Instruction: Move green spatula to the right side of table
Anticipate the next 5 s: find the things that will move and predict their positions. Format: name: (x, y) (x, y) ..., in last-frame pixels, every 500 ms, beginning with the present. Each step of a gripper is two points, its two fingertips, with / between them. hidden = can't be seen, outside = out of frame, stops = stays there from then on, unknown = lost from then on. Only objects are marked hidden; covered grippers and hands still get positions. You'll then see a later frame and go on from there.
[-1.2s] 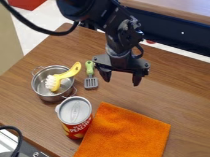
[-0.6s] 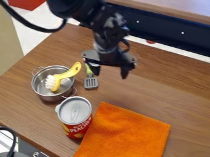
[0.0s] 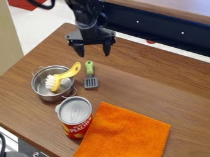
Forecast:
green-handled gray spatula: (91, 75) (91, 75) (91, 75) (91, 75) (91, 75) (92, 75) (103, 64) (128, 73) (154, 83) (166, 91) (169, 99)
black robot gripper: (82, 57)/(107, 56) (76, 57)/(100, 55) (76, 64)/(99, 64) (77, 68)/(99, 67) (84, 69)/(97, 68) (85, 69)/(97, 68) (96, 57)/(108, 56) (122, 65)/(135, 65) (149, 73)/(163, 75) (159, 80)/(176, 83) (160, 87)/(181, 91)

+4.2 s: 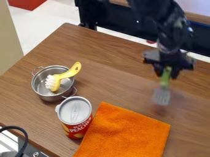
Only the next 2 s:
green-handled gray spatula: (164, 86) (167, 94) (170, 102) (171, 105) (171, 105)
black robot gripper: (159, 76)/(174, 78) (160, 83)/(178, 87) (160, 89)/(183, 95) (159, 91)/(184, 97) (144, 77)/(171, 80)

